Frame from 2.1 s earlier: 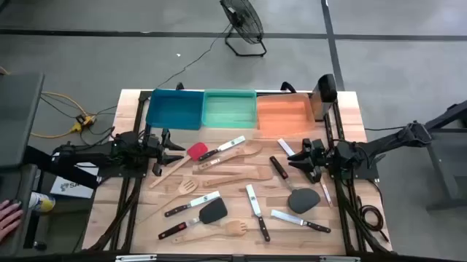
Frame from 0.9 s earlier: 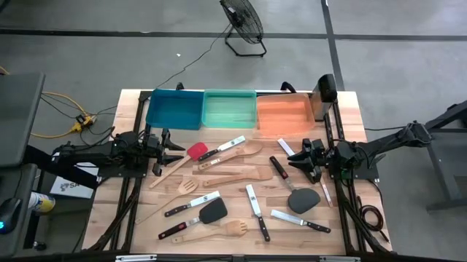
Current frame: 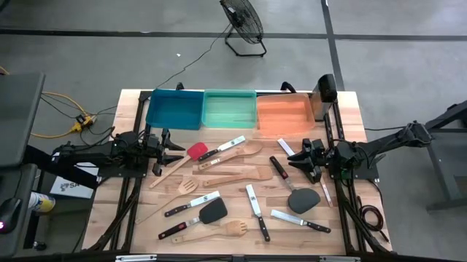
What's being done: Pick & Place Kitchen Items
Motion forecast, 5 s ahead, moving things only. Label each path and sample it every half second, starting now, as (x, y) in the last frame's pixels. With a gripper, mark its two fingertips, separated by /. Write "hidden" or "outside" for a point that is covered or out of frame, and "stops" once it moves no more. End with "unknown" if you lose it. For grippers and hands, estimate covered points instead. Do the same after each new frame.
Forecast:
robot's right gripper: (288, 164)/(287, 160) (288, 164)/(287, 160) (288, 164)/(287, 160) (288, 163)/(287, 161) (290, 172)/(290, 171) (305, 167)/(305, 167) (307, 175)/(307, 175) (305, 174)/(305, 173) (302, 170)/(305, 168) stops

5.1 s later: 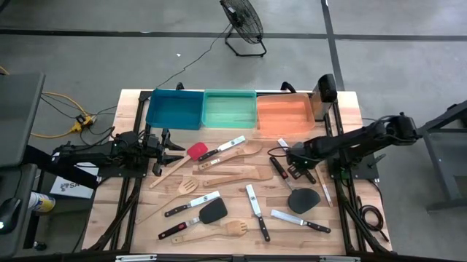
metal spreader with black handle: (297, 161) (297, 161) (297, 161) (298, 161) (293, 159) (286, 148) (284, 125) (286, 109) (287, 108) (286, 110) (284, 113)
robot's right gripper: (300, 169)/(305, 165) (300, 169)/(304, 165) (301, 168)/(304, 166) (301, 168)/(303, 167) (298, 171)/(300, 170) (286, 160)/(288, 159) (286, 134)/(287, 132) (292, 118)/(293, 115) (294, 113)/(295, 110) (292, 116)/(293, 114) (291, 119)/(292, 115)

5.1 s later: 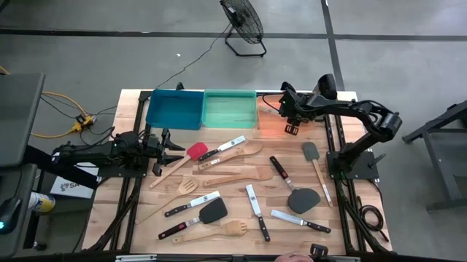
grey spatula with wooden handle: (319, 173) (319, 173) (319, 173) (319, 173) (319, 173) (319, 173) (319, 173) (318, 173) (315, 172) (312, 169) (308, 166)
robot's right gripper: (291, 119)/(293, 115) (289, 117)/(293, 112) (288, 124)/(294, 121) (298, 144)/(304, 141) (306, 157)/(312, 154) (312, 163)/(319, 160) (313, 164)/(321, 162) (310, 167)/(320, 164) (310, 168)/(317, 166) (311, 167)/(314, 166) (310, 164)/(312, 163)

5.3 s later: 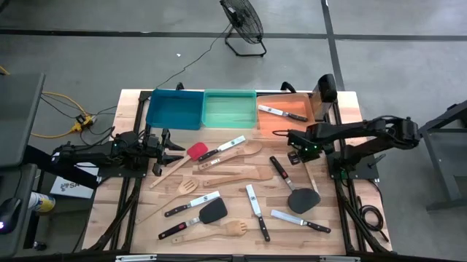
grey spatula with wooden handle: (306, 164) (300, 158) (291, 142) (281, 126) (260, 118) (246, 106) (244, 103) (243, 103) (240, 102) (235, 101) (231, 99)
robot's left gripper: (185, 151)/(184, 158) (185, 151)/(184, 158) (185, 151)/(184, 158) (185, 151)/(184, 158) (185, 151)/(184, 158) (185, 151)/(184, 158) (185, 151)/(184, 158) (185, 149)/(184, 156) (185, 147)/(184, 153) (182, 125)/(183, 130) (209, 115)/(213, 122)
robot's right gripper: (305, 161)/(307, 160) (297, 153)/(298, 153) (288, 135)/(289, 134) (277, 122)/(278, 121) (255, 114)/(255, 113) (239, 101)/(240, 100) (240, 100)/(241, 99) (238, 101)/(239, 100) (237, 100)/(238, 98) (231, 95)/(232, 94) (228, 95)/(228, 94)

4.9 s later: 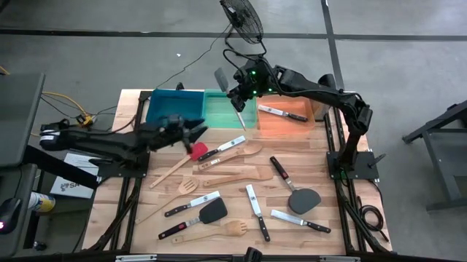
grey spatula with wooden handle: (231, 99) (230, 96) (225, 94) (224, 95) (220, 95) (193, 92) (176, 92) (175, 98) (175, 102) (177, 104) (178, 105)
robot's left gripper: (205, 118)/(209, 125) (223, 103)/(228, 112) (232, 100)/(235, 109) (233, 105)/(233, 107) (227, 104)/(228, 105) (187, 95)/(189, 96) (171, 96)/(173, 98) (168, 102)/(170, 105) stops
robot's right gripper: (228, 95)/(229, 94) (227, 92)/(227, 91) (222, 90)/(222, 89) (222, 90)/(223, 89) (226, 90)/(230, 80) (235, 90)/(242, 80) (235, 90)/(242, 80) (236, 89)/(243, 79) stops

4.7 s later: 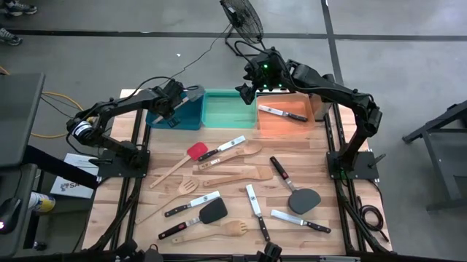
robot's left gripper: (167, 108)/(168, 110) (167, 104)/(169, 106) (166, 114)/(167, 115) (170, 119)/(171, 120) (173, 133)/(175, 135) (178, 145)/(179, 146) (182, 153)/(188, 159) (183, 156)/(188, 163) (182, 157)/(187, 164) (183, 161)/(185, 163) (182, 162)/(184, 164)
robot's right gripper: (236, 88)/(244, 79) (241, 90)/(248, 81) (246, 98)/(253, 89) (241, 108)/(245, 98) (251, 115)/(255, 105) (263, 123)/(267, 112) (271, 126)/(274, 116) stops

